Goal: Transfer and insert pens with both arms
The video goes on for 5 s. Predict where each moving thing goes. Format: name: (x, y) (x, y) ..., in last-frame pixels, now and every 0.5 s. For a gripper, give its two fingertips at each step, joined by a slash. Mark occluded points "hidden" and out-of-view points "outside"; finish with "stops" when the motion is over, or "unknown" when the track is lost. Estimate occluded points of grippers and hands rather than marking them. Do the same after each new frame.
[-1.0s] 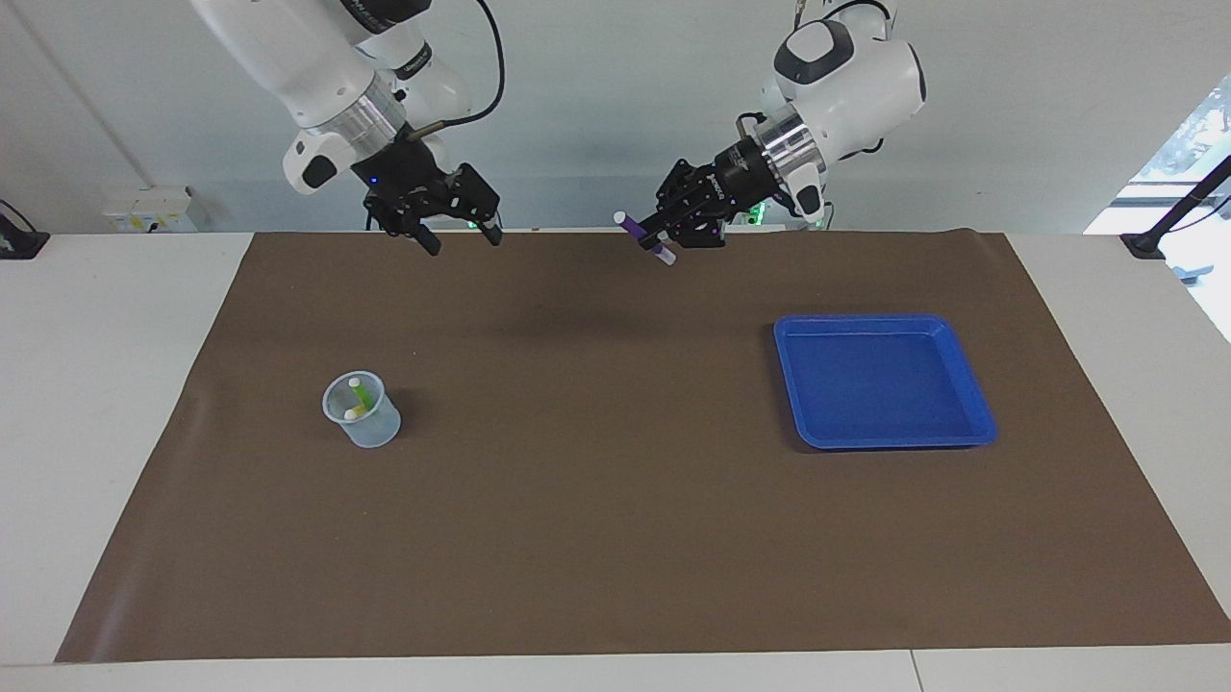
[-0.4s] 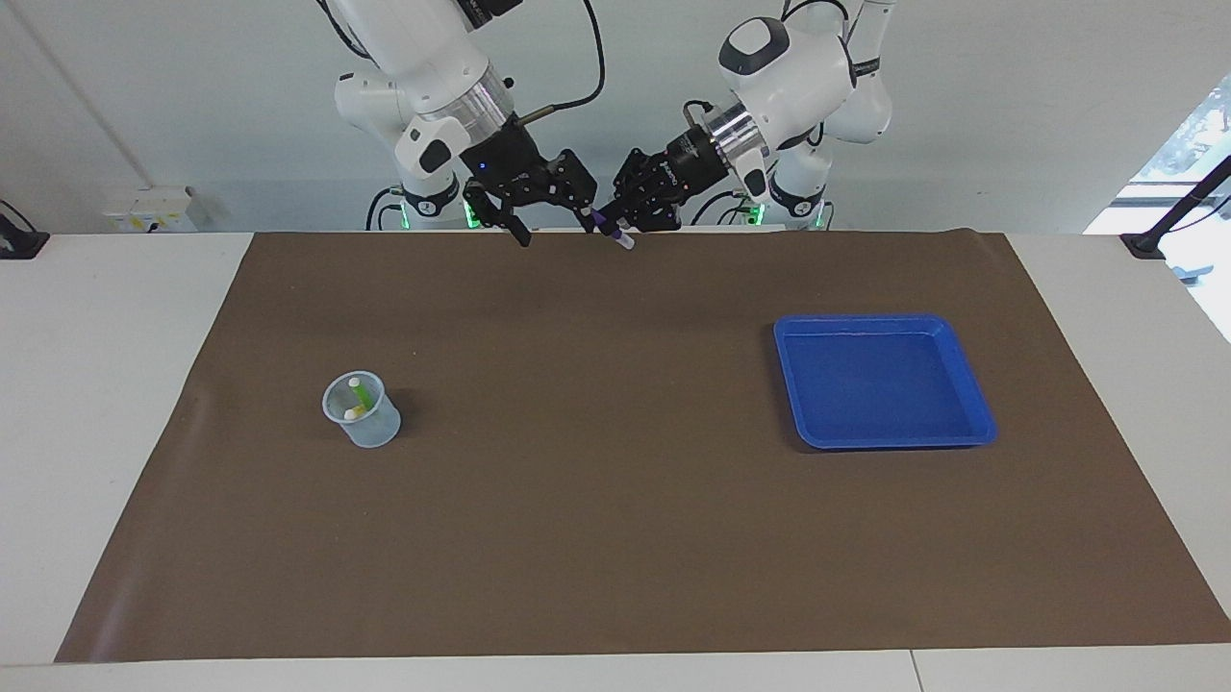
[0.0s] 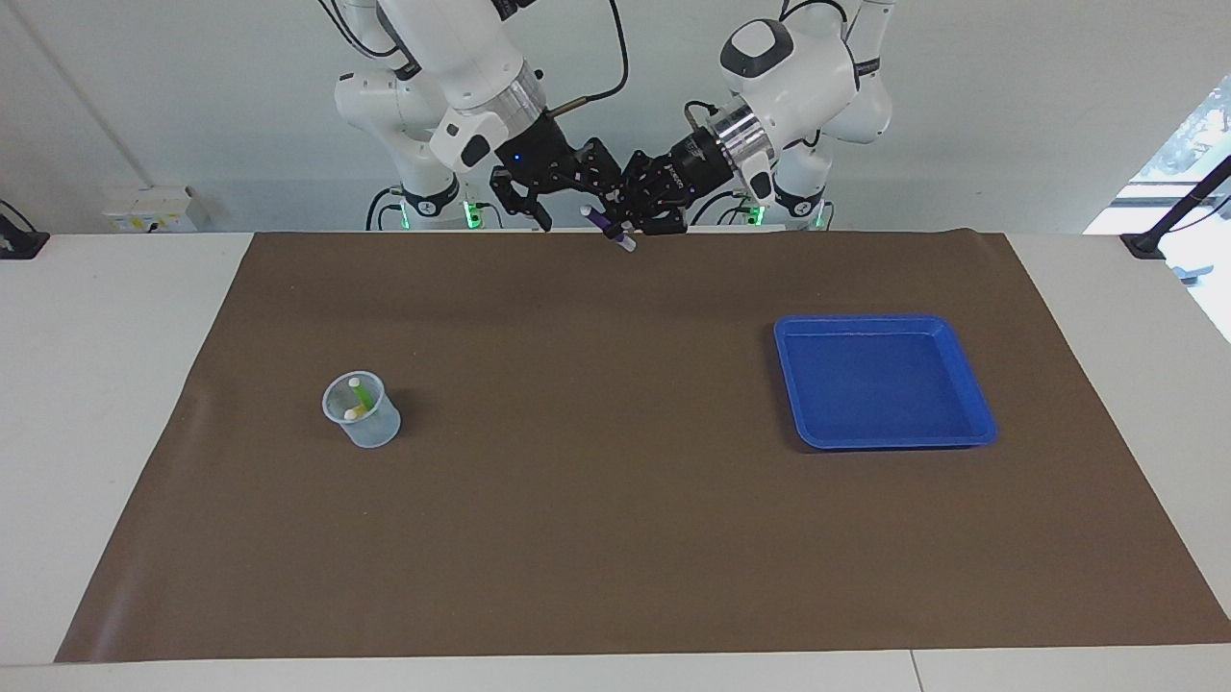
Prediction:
purple pen: (608, 229) (611, 230) (613, 231) (614, 231) (608, 234) (580, 249) (413, 314) (332, 345) (315, 365) (335, 386) (347, 395)
robot's left gripper: (605, 233)/(601, 224) (609, 234)/(603, 225) (611, 236)/(606, 227) (611, 236)/(606, 227) (614, 239)/(605, 223) (634, 251)/(604, 203) (682, 279)/(646, 233) (716, 295)/(675, 249) (721, 296)/(679, 251) (734, 302)/(690, 258) (721, 319)/(688, 278)
robot's right gripper: (551, 227)/(611, 214) (558, 226)/(619, 210) (565, 227)/(625, 210) (594, 226)/(609, 222) (595, 227)/(607, 223) (542, 257)/(555, 254) (413, 305)/(426, 301) (289, 341)/(303, 337) (305, 362)/(318, 358) (320, 381)/(332, 378) (333, 388)/(344, 385)

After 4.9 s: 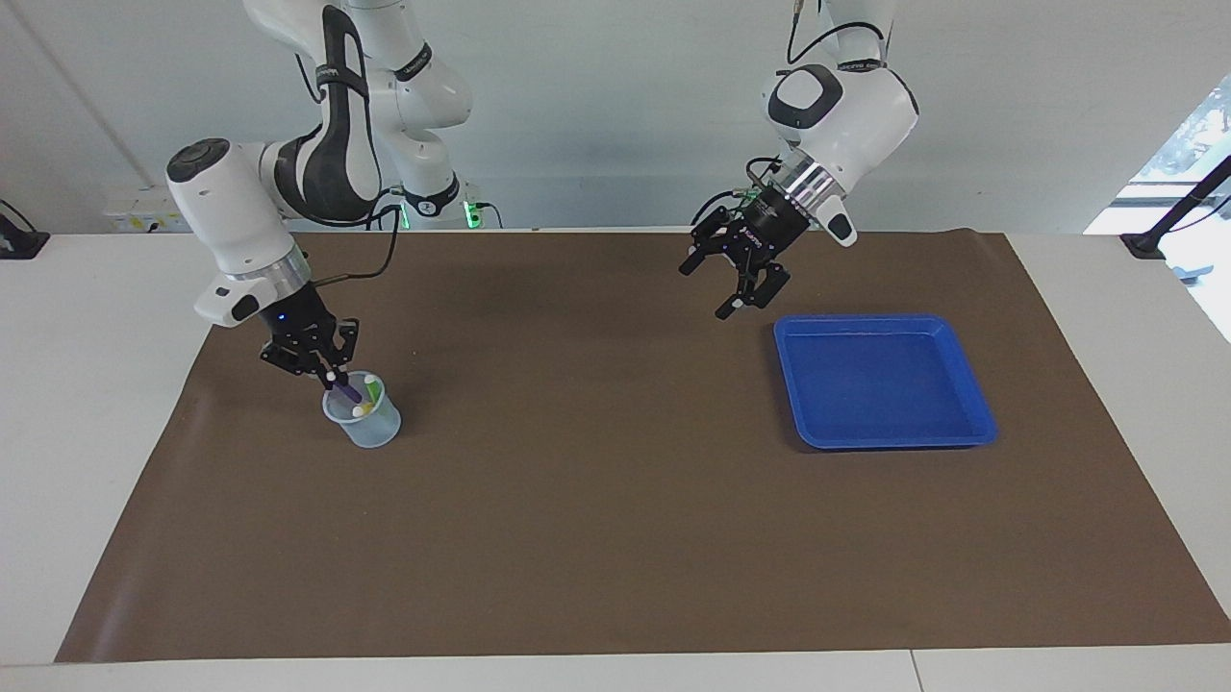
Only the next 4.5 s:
robot's left gripper: (718, 316)/(684, 275) (760, 322)/(743, 280) (820, 299)/(839, 266) (867, 245)/(921, 237) (864, 239)/(929, 240) (879, 244)/(947, 244) (881, 250)/(946, 250) (883, 227)/(948, 229) stops
robot's right gripper: (332, 387)/(344, 384) (324, 401)/(336, 398) (305, 402)/(350, 392) (269, 381)/(334, 372) (228, 310)/(301, 309) (249, 277)/(320, 278) (236, 273)/(306, 276) (251, 274)/(322, 275) (264, 274)/(335, 275) (263, 271)/(334, 272)

